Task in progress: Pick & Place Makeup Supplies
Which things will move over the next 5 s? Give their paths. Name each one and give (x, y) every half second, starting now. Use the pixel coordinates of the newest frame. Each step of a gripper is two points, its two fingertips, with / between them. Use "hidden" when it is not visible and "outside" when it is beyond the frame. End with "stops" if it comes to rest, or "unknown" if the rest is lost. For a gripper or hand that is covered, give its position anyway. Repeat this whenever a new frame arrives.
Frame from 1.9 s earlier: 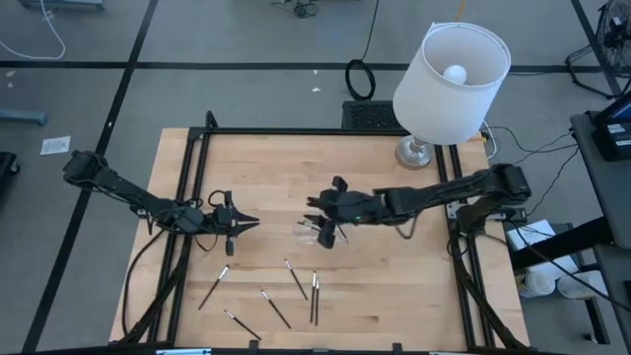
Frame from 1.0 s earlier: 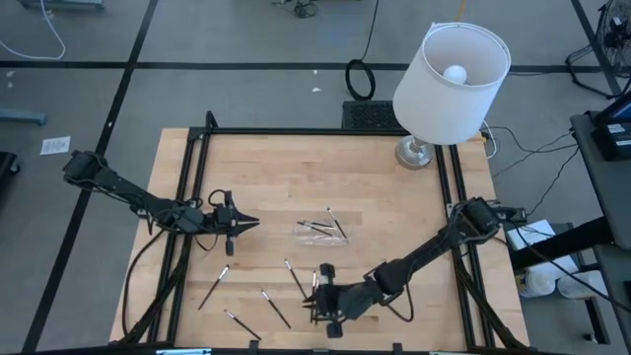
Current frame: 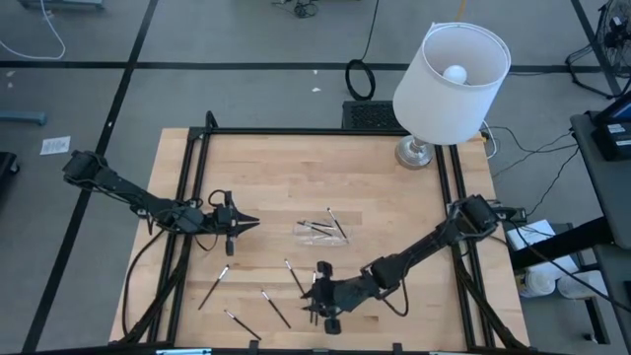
black makeup brush: (317, 301) (317, 301) (317, 301) hidden (317, 301) (317, 301) (317, 301) hidden (340, 287) stops
robot's right gripper: (301, 308)/(300, 299) (309, 322)/(309, 320) (313, 326)/(313, 326) (313, 303)/(318, 295) (316, 294)/(323, 286) (314, 290)/(320, 282) (323, 287)/(329, 279) (332, 283)/(336, 277) (341, 278)/(341, 277) (346, 282)/(346, 282) (336, 282)/(336, 282)

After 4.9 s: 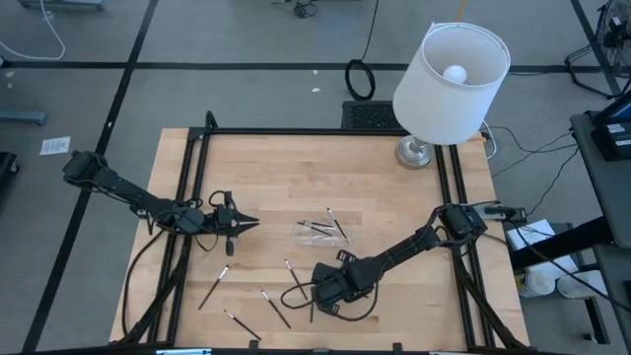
black makeup brush: (345, 287) hidden hidden hidden hidden (300, 226) stops
robot's right gripper: (341, 282)/(341, 282) (327, 279)/(327, 279) (312, 268)/(312, 268) (287, 238)/(287, 238) (283, 213)/(283, 213) (290, 215)/(290, 215) (291, 218)/(291, 218) (293, 218)/(294, 218) (290, 217)/(292, 213) (277, 258)/(278, 250) (295, 309)/(297, 304)

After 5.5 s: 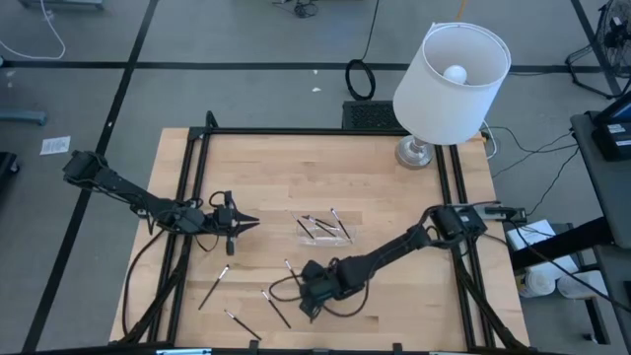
black makeup brush: (313, 297) (313, 297) (319, 296) (327, 286) (330, 282) stops
robot's right gripper: (309, 292)/(316, 284) (311, 283)/(318, 274) (327, 277)/(330, 271) (332, 278)/(333, 277) (331, 280)/(331, 279) (327, 281)/(327, 281) (321, 279)/(321, 279) (319, 277)/(319, 277) (320, 281)/(320, 279) (322, 282)/(324, 274) (333, 281)/(335, 274)

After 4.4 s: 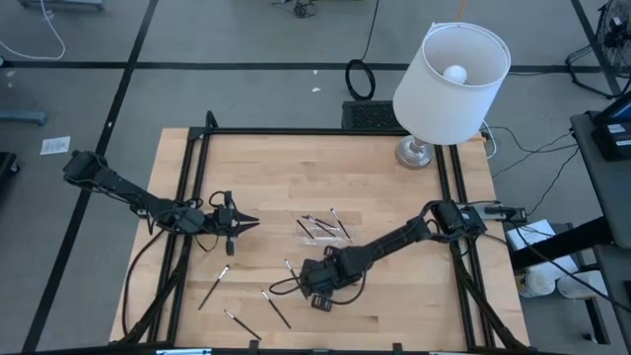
black makeup brush: (333, 279) (333, 280) (333, 280) (333, 281) (333, 283) (331, 295) (327, 308) hidden hidden hidden hidden
robot's right gripper: (320, 282)/(322, 275) (332, 281)/(334, 274) (343, 280)/(345, 274) (347, 278)/(347, 277) (337, 270)/(338, 270) (312, 281)/(312, 280) (313, 313)/(315, 299) (321, 321)/(323, 309) (351, 286)/(353, 279) (361, 279)/(361, 277) (352, 282)/(352, 278)

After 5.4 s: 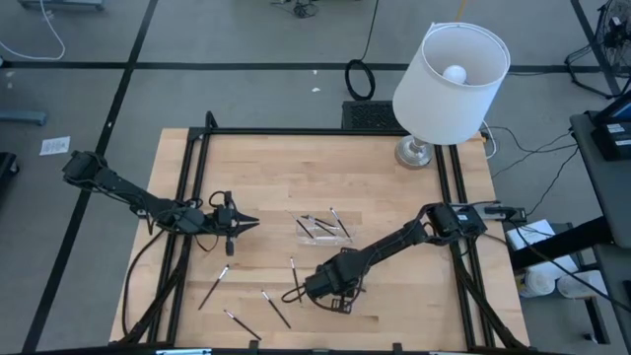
robot's right gripper: (345, 281)/(346, 276) (341, 280)/(342, 274) (338, 279)/(339, 274) (346, 280)/(347, 275) (347, 278)/(347, 278) (340, 275)/(340, 275) (339, 270)/(339, 270) (339, 271)/(339, 271) (329, 275)/(330, 270) (315, 270)/(317, 261) (319, 271)/(321, 264)

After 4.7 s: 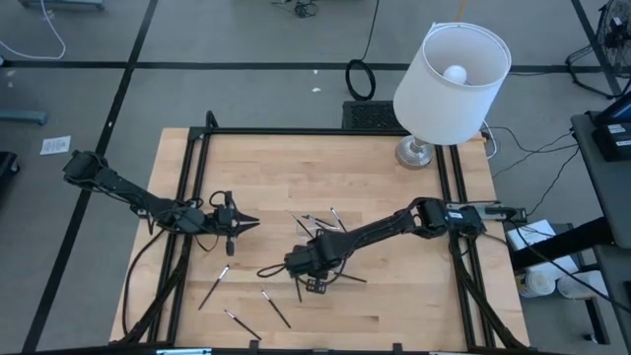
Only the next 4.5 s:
robot's right gripper: (316, 269)/(317, 261) (322, 269)/(323, 264) (322, 269)/(322, 269) (318, 273)/(318, 273) (310, 278)/(311, 274) (311, 277)/(312, 271) (311, 270)/(313, 264) (304, 274)/(305, 268) (308, 276)/(309, 269) (310, 286)/(311, 280)

